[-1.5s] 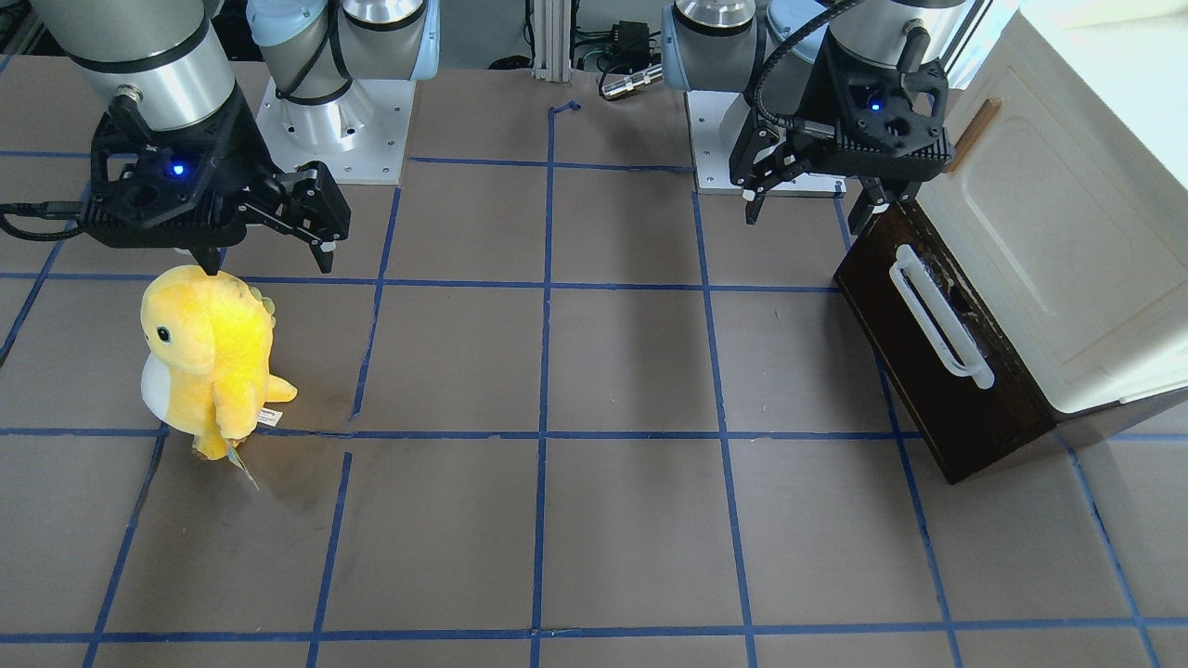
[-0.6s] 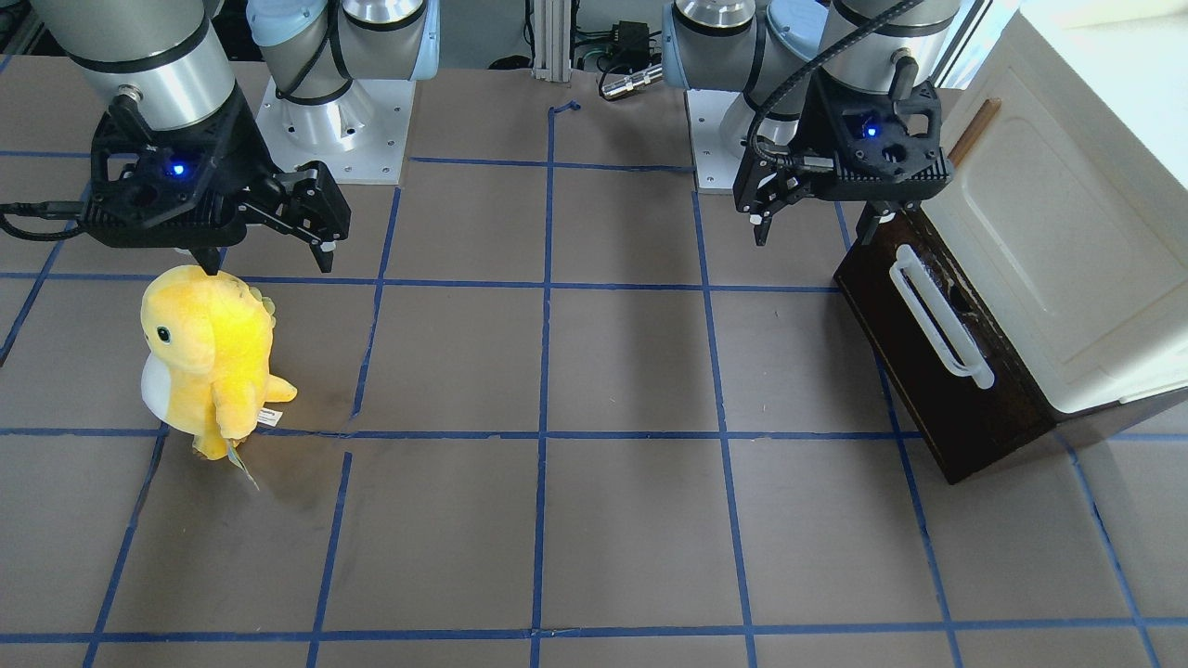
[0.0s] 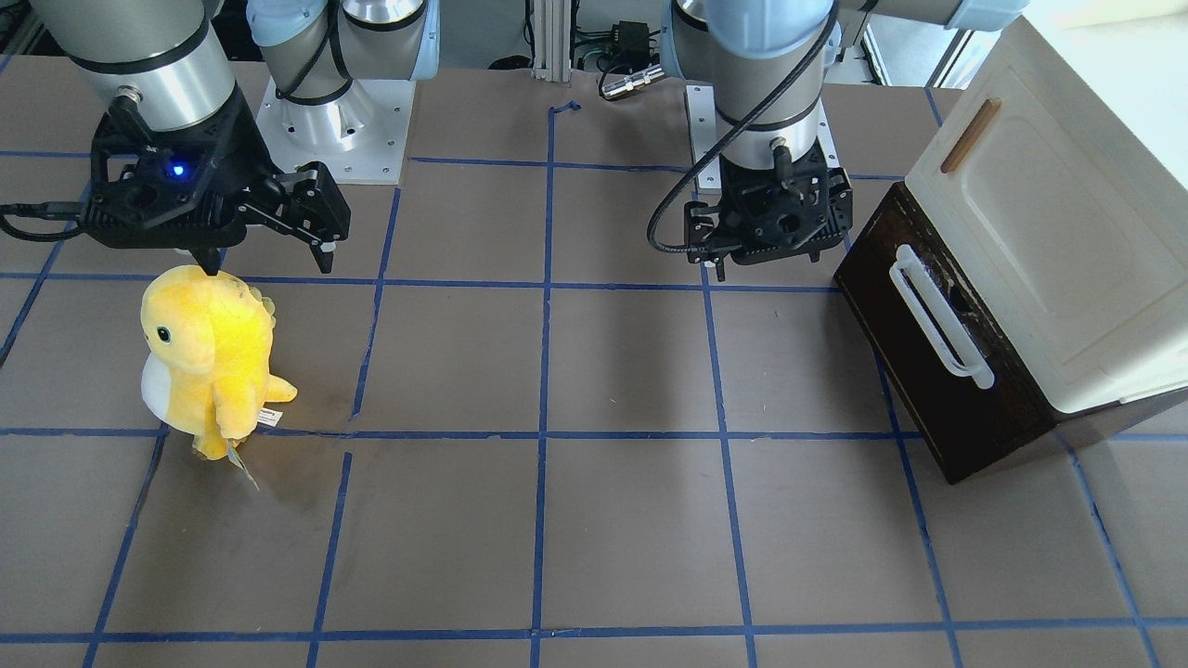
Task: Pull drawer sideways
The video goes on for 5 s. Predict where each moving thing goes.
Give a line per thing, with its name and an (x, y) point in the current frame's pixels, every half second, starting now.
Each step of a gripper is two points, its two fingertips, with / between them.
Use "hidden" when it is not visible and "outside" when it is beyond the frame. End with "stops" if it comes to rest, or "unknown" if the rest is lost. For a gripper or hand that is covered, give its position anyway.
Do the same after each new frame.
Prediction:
right gripper: (720, 280)/(815, 260) (786, 304)/(860, 266) (851, 328)/(905, 272) (895, 345)/(938, 283) (919, 356)/(958, 300) (929, 359)/(967, 305) (936, 359)/(972, 309) (937, 356)/(967, 313) (939, 351)/(963, 317) (942, 343)/(959, 320) (944, 339)/(955, 323)

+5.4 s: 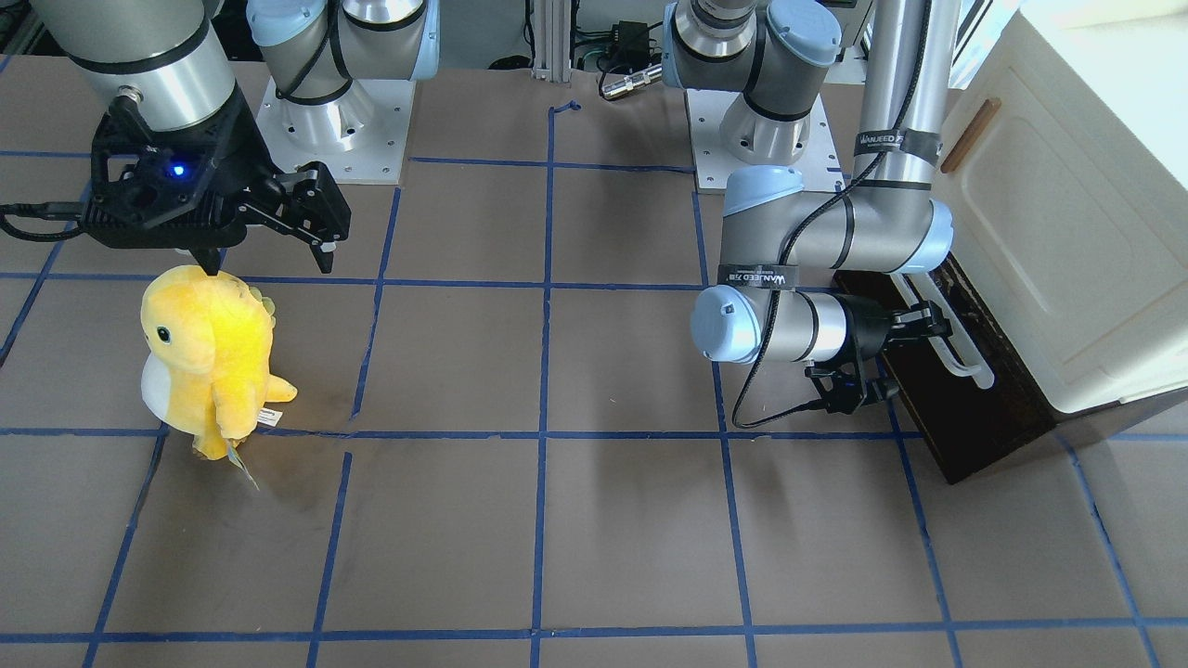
dark brown drawer with white handle: (1010, 323) (1010, 325) (1010, 326) (999, 329) (986, 332) (973, 335) (962, 337) (952, 339) (945, 340) stops
right gripper: (945, 336)/(952, 325) (943, 338)/(951, 327) (942, 341)/(949, 330) (925, 344)/(932, 333) (904, 347)/(912, 337) (884, 350)/(891, 340) (870, 354)/(878, 344) (859, 358)/(867, 347) (852, 361)/(860, 349) stops

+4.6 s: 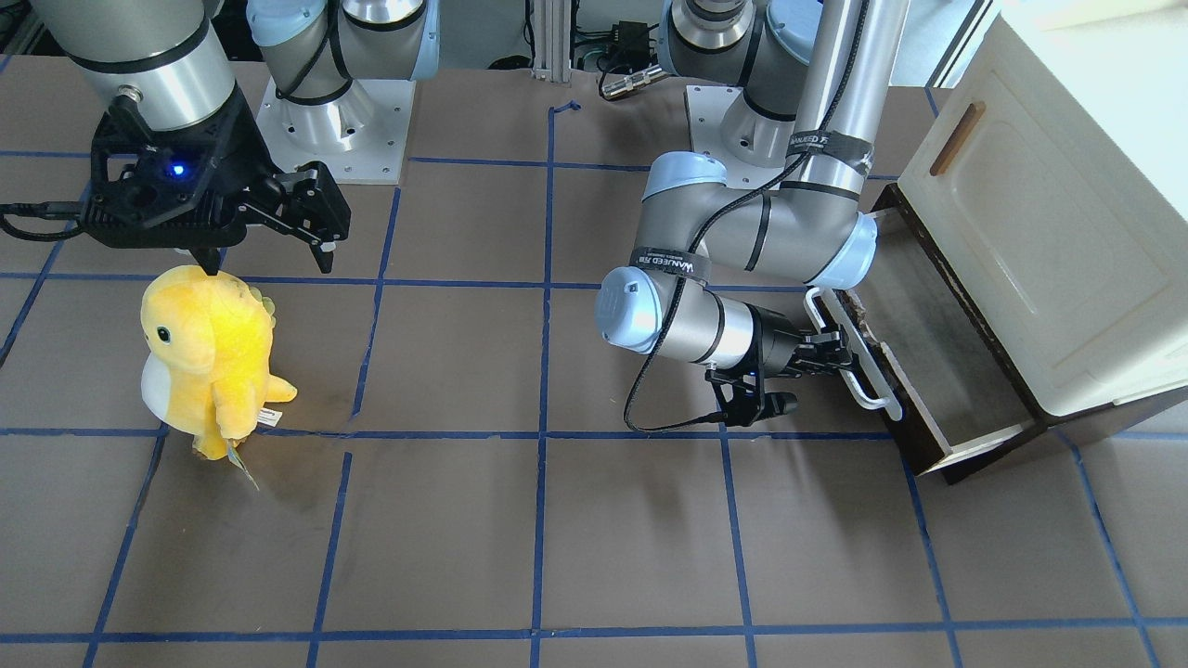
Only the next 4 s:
right gripper: (848, 362)/(856, 351) (847, 363)/(862, 347) (846, 365)/(869, 343) (835, 360)/(869, 334) (793, 336)/(847, 308) (775, 305)/(846, 285) (776, 269)/(861, 264) (777, 233)/(876, 242) (779, 218)/(880, 230)

